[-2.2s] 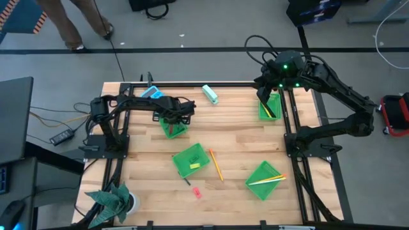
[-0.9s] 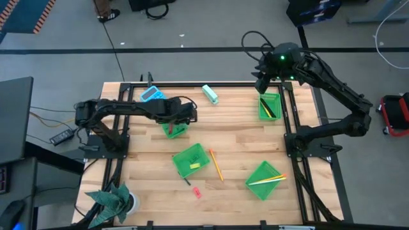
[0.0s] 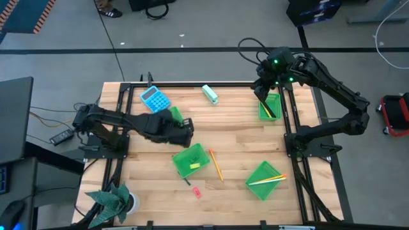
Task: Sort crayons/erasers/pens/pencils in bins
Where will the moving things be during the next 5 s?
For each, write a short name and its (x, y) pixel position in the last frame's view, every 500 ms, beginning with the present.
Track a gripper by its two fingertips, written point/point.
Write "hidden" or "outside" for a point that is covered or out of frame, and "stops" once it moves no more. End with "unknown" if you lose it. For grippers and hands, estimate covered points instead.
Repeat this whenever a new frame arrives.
robot's left gripper: (178, 128)/(179, 128) (174, 148)/(179, 147) (191, 154)/(194, 159) (199, 162)/(196, 167) (193, 174)/(188, 179) (190, 181)/(185, 185) (201, 187)/(195, 191) (201, 189)/(193, 195) (202, 189)/(195, 195) stops
robot's right gripper: (250, 88)/(253, 84) (251, 90)/(253, 86) (260, 102)/(263, 99) (274, 123)/(277, 121) (276, 121)/(280, 118) (269, 124)/(273, 120) stops

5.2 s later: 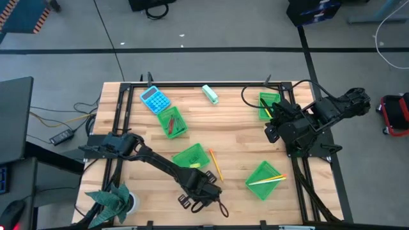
robot's left gripper: (202, 192)/(199, 195) (202, 178)/(200, 180) (202, 159)/(201, 161) (201, 157)/(200, 160) (194, 160)/(194, 162) (187, 161)/(187, 164) (186, 159)/(185, 164) (189, 157)/(188, 165) (210, 143)/(213, 149) (219, 137)/(227, 139) (205, 143)/(209, 146)
robot's right gripper: (266, 125)/(270, 121) (266, 127)/(271, 123) (267, 128)/(271, 124) (272, 129)/(275, 124) (275, 116)/(278, 111) (273, 112)/(276, 107) (270, 111)/(274, 108) (262, 119)/(266, 116) (269, 120)/(273, 115) (274, 116)/(277, 111) (278, 114)/(281, 109)

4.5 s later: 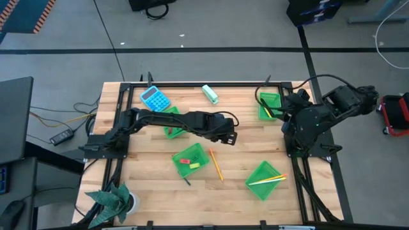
robot's left gripper: (219, 137)/(227, 139) (205, 143)/(209, 146) (204, 124)/(206, 128) (186, 127)/(188, 131) (169, 137)/(170, 141) (169, 139)/(170, 143) (169, 139)/(170, 143) (169, 140)/(170, 143) (168, 140)/(169, 142) (168, 136)/(169, 138) (169, 133)/(170, 136)
robot's right gripper: (274, 116)/(277, 111) (278, 114)/(281, 109) (261, 135)/(264, 129) (230, 154)/(234, 147) (211, 170)/(217, 165) (214, 170)/(220, 166) (216, 171)/(222, 167) (220, 168)/(222, 167) (223, 167)/(225, 167) (234, 155)/(236, 155) (257, 161)/(258, 161)

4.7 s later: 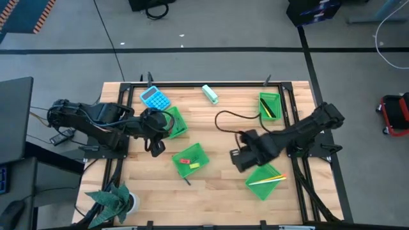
robot's left gripper: (169, 133)/(170, 136) (169, 133)/(170, 136) (169, 132)/(170, 135) (168, 124)/(169, 126) (163, 124)/(163, 125) (163, 125)/(163, 125) (162, 128)/(163, 129) (155, 140)/(159, 143) (149, 157)/(155, 159) (155, 158)/(161, 157) (157, 148)/(162, 146)
robot's right gripper: (245, 153)/(246, 153) (262, 166)/(263, 166) (269, 172)/(271, 171) (262, 172)/(263, 172) (262, 171)/(263, 171) (261, 172)/(264, 171) (262, 175)/(269, 172) (255, 167)/(261, 164) (241, 155)/(247, 152) (231, 139)/(236, 135) (229, 131)/(232, 125)

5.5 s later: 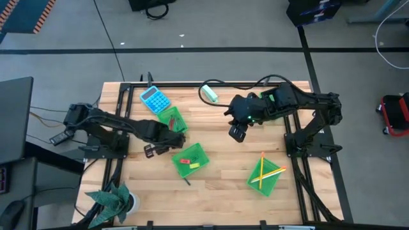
dark green crayon: (185, 179) (185, 179) (185, 179) (185, 179) (185, 179) (185, 179) (185, 179) (184, 180) (181, 183) (178, 185) (177, 186)
robot's left gripper: (168, 150)/(173, 148) (171, 155)/(175, 153) (169, 157)/(172, 155) (169, 159)/(172, 156) (169, 157)/(173, 155) (169, 158)/(173, 156) (169, 158)/(173, 156) (172, 158)/(174, 157) (172, 161)/(174, 160) (171, 161)/(172, 161) (165, 157)/(166, 157)

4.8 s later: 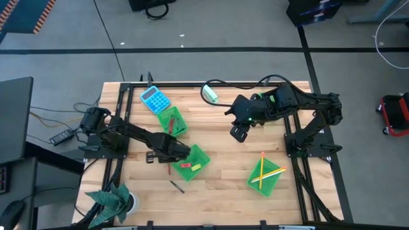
red crayon: (169, 166) (169, 155) (170, 144) (170, 132) (170, 125) stops
robot's left gripper: (168, 160)/(170, 160) (168, 152)/(170, 152) (170, 137)/(171, 137) (169, 121)/(170, 122) (170, 114)/(171, 115) (168, 120)/(170, 120) (172, 121)/(173, 121) (171, 124)/(175, 125) (183, 117)/(188, 122) (193, 151)/(196, 156) (195, 181)/(195, 183)
robot's right gripper: (233, 124)/(237, 118) (233, 122)/(237, 116) (233, 122)/(237, 116) (233, 124)/(237, 119) (233, 125)/(237, 120) (232, 126)/(238, 122) (232, 126)/(238, 122) (233, 129)/(238, 125) (237, 135)/(242, 130) (243, 141)/(246, 135) (240, 143)/(243, 136)

